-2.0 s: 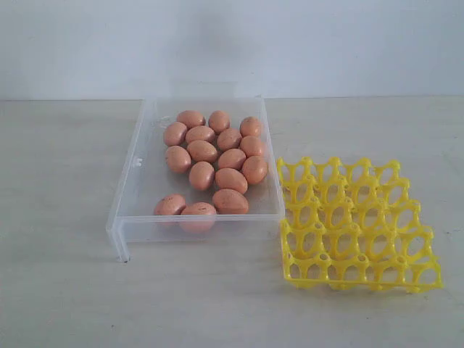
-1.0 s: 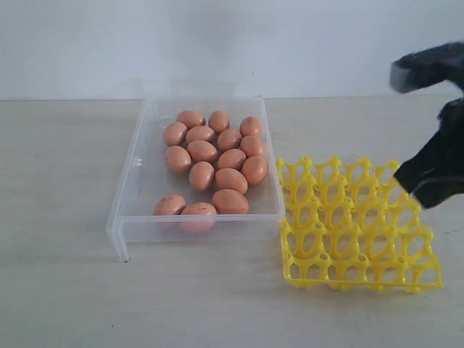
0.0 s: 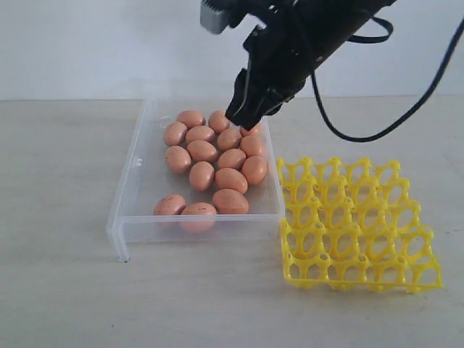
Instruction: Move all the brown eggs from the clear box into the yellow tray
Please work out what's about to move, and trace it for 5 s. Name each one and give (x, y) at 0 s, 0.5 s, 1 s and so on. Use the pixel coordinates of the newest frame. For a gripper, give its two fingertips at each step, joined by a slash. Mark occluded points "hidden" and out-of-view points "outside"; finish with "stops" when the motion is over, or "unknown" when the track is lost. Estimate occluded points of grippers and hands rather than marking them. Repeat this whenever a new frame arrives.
brown egg: (231, 202) (231, 203) (227, 173) (221, 136) (253, 129) (295, 130) (300, 143) (296, 155) (295, 164) (295, 168) (296, 169)
yellow egg tray: (355, 224) (355, 224) (355, 224) (355, 224) (355, 224) (355, 224) (355, 224) (357, 225) (360, 229) stops
robot's right gripper: (230, 116)/(237, 105) (218, 201)/(232, 178) (223, 218)/(234, 198) (210, 158)/(223, 138) (316, 103)/(344, 98) (304, 69)/(317, 74) (279, 159)/(291, 154) (281, 159)/(296, 152) (280, 169)/(293, 160) (279, 177)/(292, 166) (281, 179)/(294, 165)

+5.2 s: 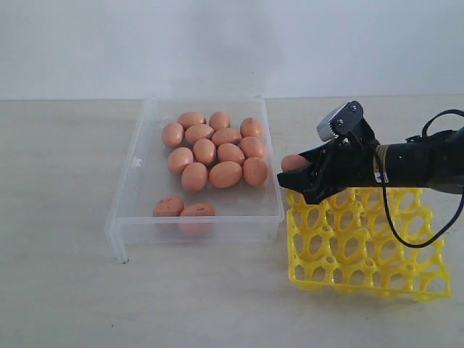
brown egg: (196, 218) (196, 218) (196, 218) (196, 218) (196, 218) (196, 218) (196, 218) (194, 216) (189, 203) (201, 171) (287, 110)
brown egg: (168, 210) (168, 210) (168, 210) (168, 210) (168, 210) (168, 210) (167, 209) (165, 209) (157, 208) (158, 208) (188, 205)
robot's right gripper: (279, 179)/(296, 160) (286, 126)/(309, 111) (313, 49)/(313, 49) (207, 71)/(207, 71) (312, 72)/(312, 72) (219, 183)/(218, 173) (195, 201)/(192, 177) (202, 220)/(195, 197) (198, 218)/(193, 196) (179, 184)/(188, 164) (323, 104)/(351, 100)

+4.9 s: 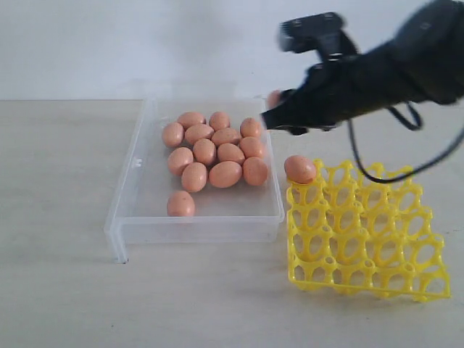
brown egg: (279, 107) (316, 121) (354, 135) (347, 146) (341, 157) (336, 165) (334, 168) stops
brown egg: (181, 206) (219, 202) (258, 197) stops
robot's right gripper: (262, 121)/(285, 112) (395, 19)/(413, 31) (340, 142)/(353, 144) (322, 157)/(339, 152) (329, 163)/(347, 158) (322, 171)/(345, 166) (334, 88)/(343, 87) (300, 92)/(300, 92) (221, 155)/(221, 155) (218, 183)/(219, 160) (210, 176)/(207, 153)

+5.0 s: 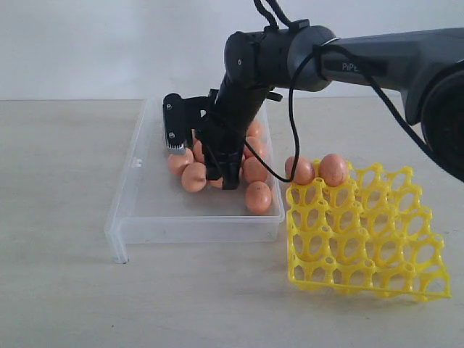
brown egg: (225, 175) (225, 177) (225, 178) (212, 168) (271, 137) (347, 101) (405, 88) (387, 150) (367, 154) (361, 168) (361, 171)
brown egg: (194, 177) (194, 177) (194, 177) (185, 176) (198, 179) (216, 183) (231, 186) stops
robot's right gripper: (210, 176)/(207, 153) (232, 179)/(229, 157) (228, 188)/(225, 166) (217, 191)/(220, 171) (199, 128)/(216, 116) (390, 89)/(420, 100) (388, 103)/(397, 115) (357, 160)/(370, 161) (354, 160)/(370, 157) (352, 170)/(370, 165) (354, 137)/(372, 135)

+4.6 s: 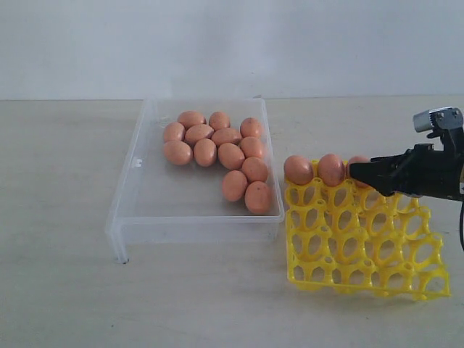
brown egg: (234, 186) (234, 186) (234, 186) (234, 186) (234, 186) (234, 186) (225, 185) (220, 181) (224, 177) (230, 166) (241, 147)
brown egg: (255, 171) (255, 171) (255, 171) (255, 171) (255, 171) (255, 171) (255, 171) hidden hidden hidden (249, 161)
robot's right gripper: (351, 169)/(370, 164) (355, 125)/(373, 124) (352, 114)/(352, 114) (245, 56)/(246, 56) (325, 109)/(325, 109) (245, 173)/(245, 172) (211, 174)/(241, 177) (209, 181)/(237, 186) (209, 175)/(234, 179) (204, 150)/(230, 153) (223, 144)/(250, 143)

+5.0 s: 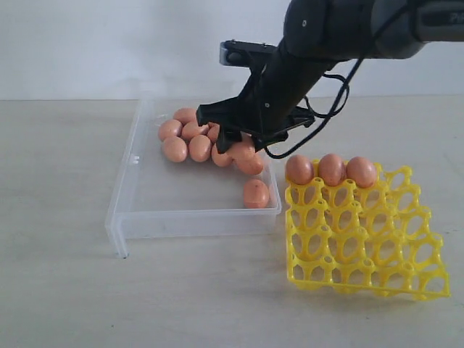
brown egg: (241, 147) hidden (455, 51) (417, 95) (403, 136) (403, 159) (398, 161) (391, 163) (394, 168) (395, 174) (396, 174)
robot's right gripper: (220, 146)/(248, 146) (342, 100)/(373, 107) outside (394, 98)/(402, 111) (395, 145)/(413, 147) (386, 165)/(402, 167) (390, 159)/(407, 161) (378, 161)/(397, 160) (381, 165)/(401, 165) (379, 151)/(400, 152) outside

